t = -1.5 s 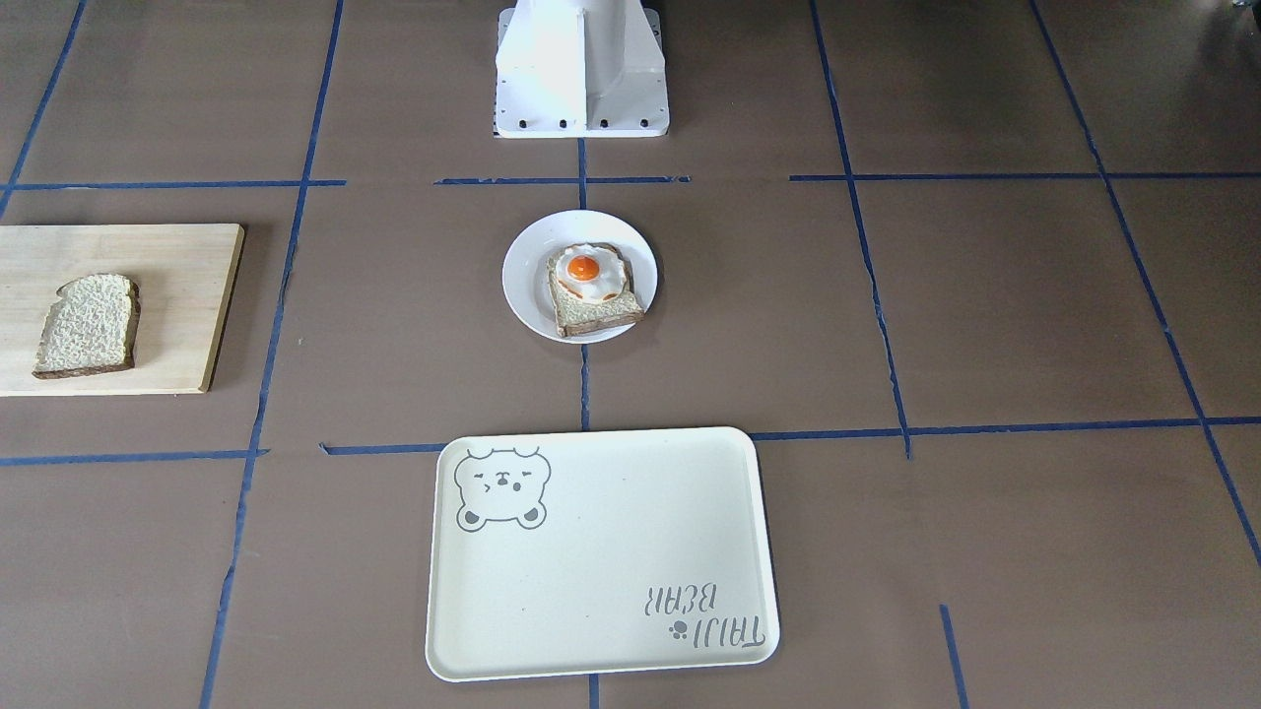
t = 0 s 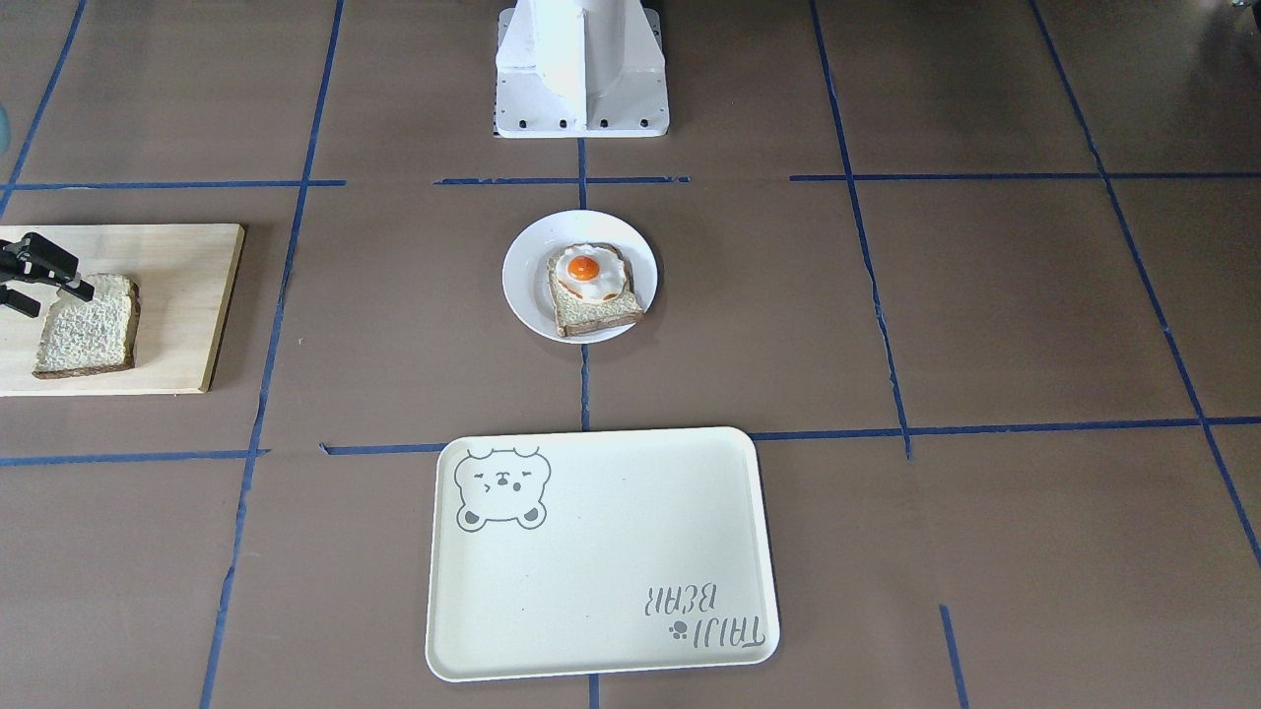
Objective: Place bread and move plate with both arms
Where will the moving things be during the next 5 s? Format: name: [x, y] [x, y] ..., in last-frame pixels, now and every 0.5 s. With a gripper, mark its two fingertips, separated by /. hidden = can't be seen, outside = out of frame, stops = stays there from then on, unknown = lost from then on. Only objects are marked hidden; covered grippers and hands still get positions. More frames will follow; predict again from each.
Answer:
plain bread slice: [89, 327] [95, 327] [101, 327] [104, 326] [108, 325] [117, 323] [137, 317] stops
robot's right gripper: [91, 295]/[41, 311] [97, 298]/[56, 311] [99, 298]/[66, 309] [102, 297]/[71, 309] [103, 298]/[83, 306] [98, 300]/[92, 302] [102, 290]/[102, 291] [101, 284]/[100, 284] [96, 292]/[79, 296] [114, 297]/[94, 303] [121, 298]/[100, 304]

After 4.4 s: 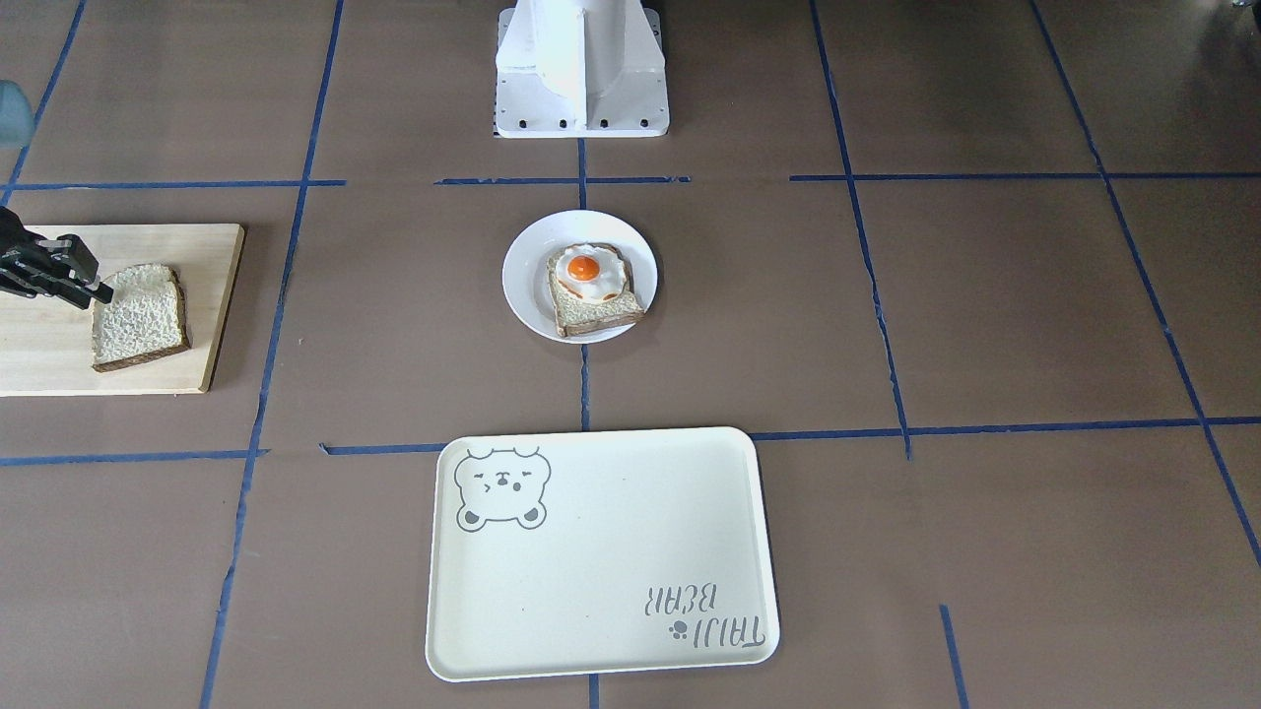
plain bread slice: [138, 317] [140, 317] [143, 317] [151, 316] [164, 313] [206, 310] [253, 307] [350, 297] [528, 276] [581, 269] [587, 269]
robot's right gripper: [112, 297]/[91, 303] [120, 299]/[98, 305] [129, 299]/[109, 304] [122, 302]/[117, 304] [121, 298]/[118, 299] [126, 286]/[125, 286] [171, 274]/[170, 275] [315, 273]/[314, 273] [508, 253]/[507, 253] [574, 226]/[573, 226] [562, 228]/[561, 228]

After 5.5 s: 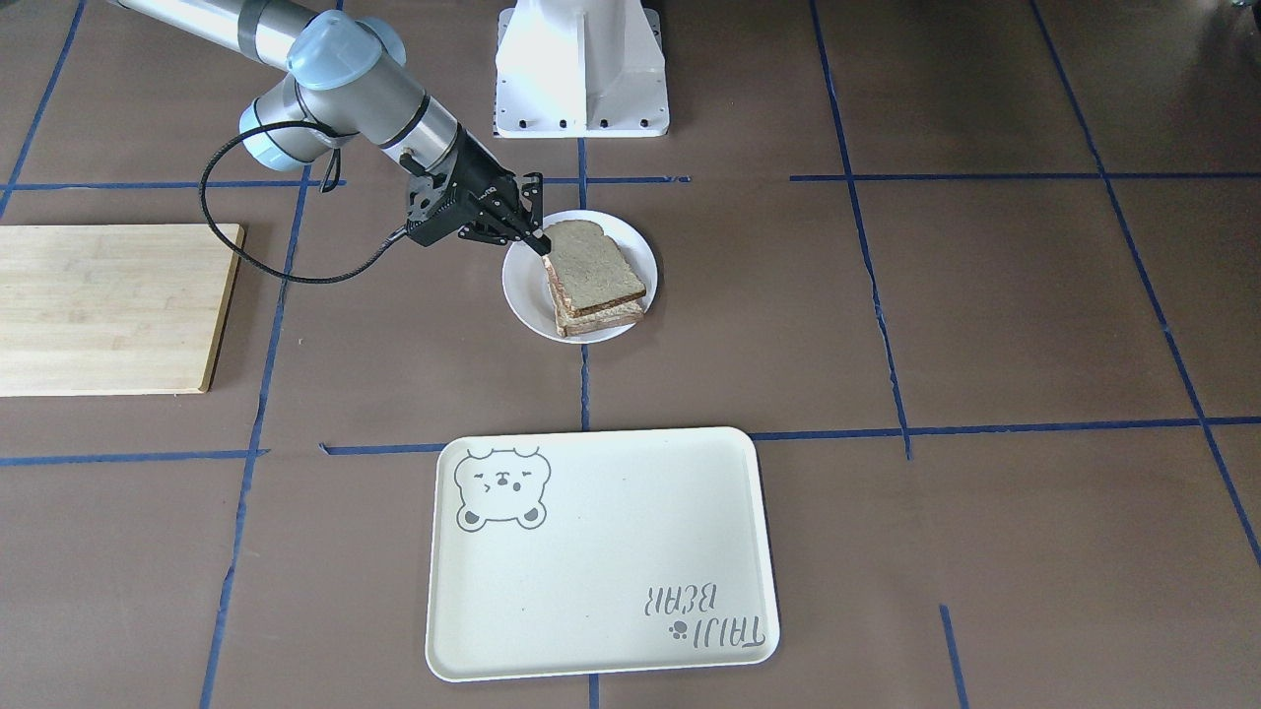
robot's left gripper: outside outside outside outside outside outside/[1216, 241] [1080, 265]/[1018, 243] [891, 251]/[841, 224] [730, 232]/[688, 206] [666, 239]/[631, 215] [658, 251]/[626, 233]
robot's right gripper: [547, 246]/[546, 247] [545, 260]/[524, 270] [453, 308]/[386, 327] [239, 334]/[155, 362] outside outside outside stops

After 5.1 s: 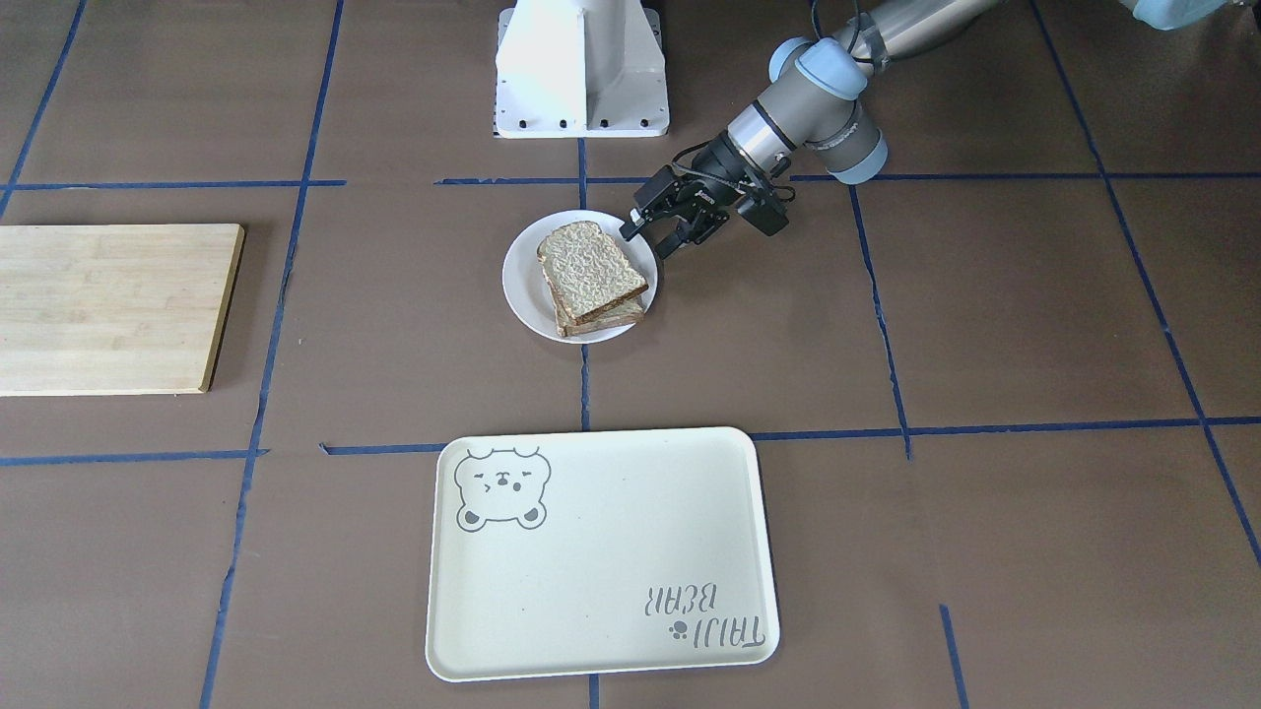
plain bread slice: [589, 272] [586, 272] [583, 271] [575, 267] [567, 262] [567, 270] [575, 346] [587, 483] [577, 525] stops
white round plate: [579, 278] [576, 278] [573, 278] [568, 274] [564, 271] [566, 282] [579, 358] [599, 491] [591, 533] stops
bread slice with egg topping: [593, 291] [591, 291] [589, 291] [581, 289] [574, 287] [581, 298] [599, 374] [621, 509] [613, 551] [609, 559] [610, 561]
fried egg: hidden hidden hidden hidden hidden hidden hidden [615, 514] [603, 533] stops
robot's left gripper: [658, 252]/[625, 235] [642, 254]/[629, 247] [639, 253]/[629, 248] [629, 254]/[620, 250] [620, 247]/[618, 245] [616, 234]/[615, 233] [642, 306]/[641, 305] [647, 433]/[647, 433] [625, 471]/[623, 472] [650, 474]/[632, 484] [702, 403]/[656, 419]

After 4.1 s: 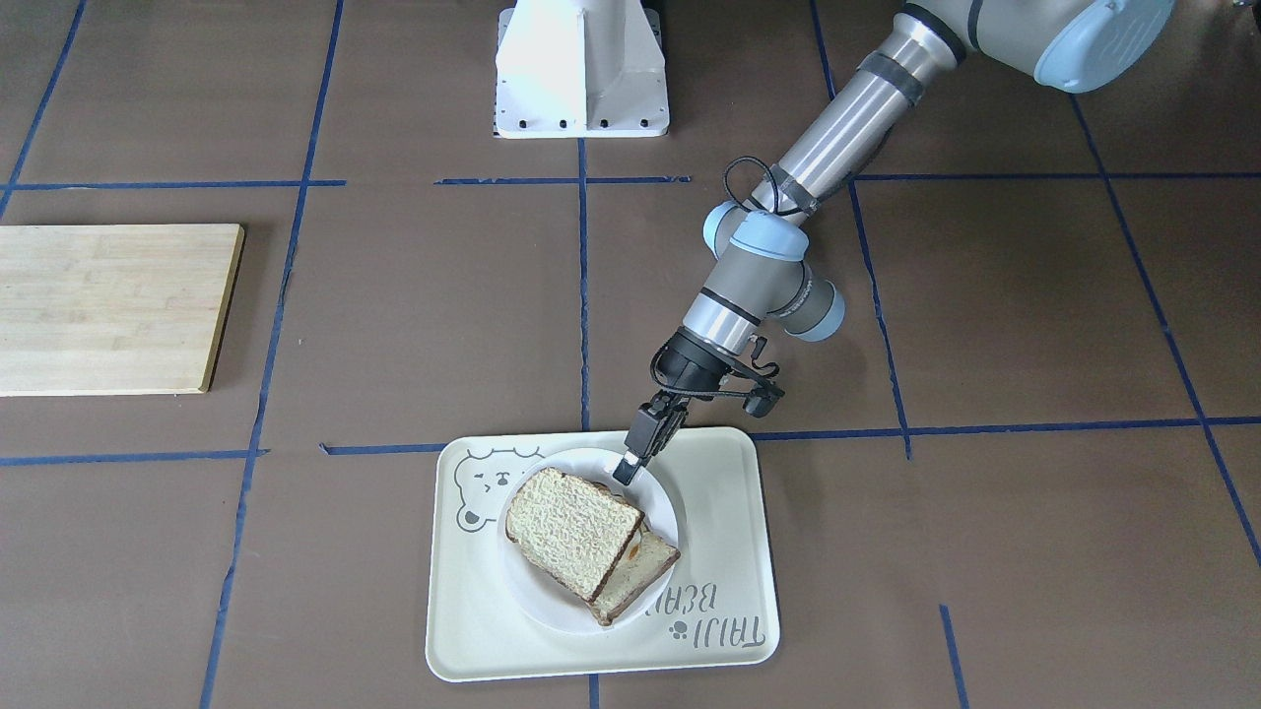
robot's left gripper: [628, 474]/[623, 476] [668, 459]/[640, 474] [725, 376]/[671, 391] [879, 299]/[805, 300] [1080, 271]/[996, 262] outside/[1182, 200] outside outside stops

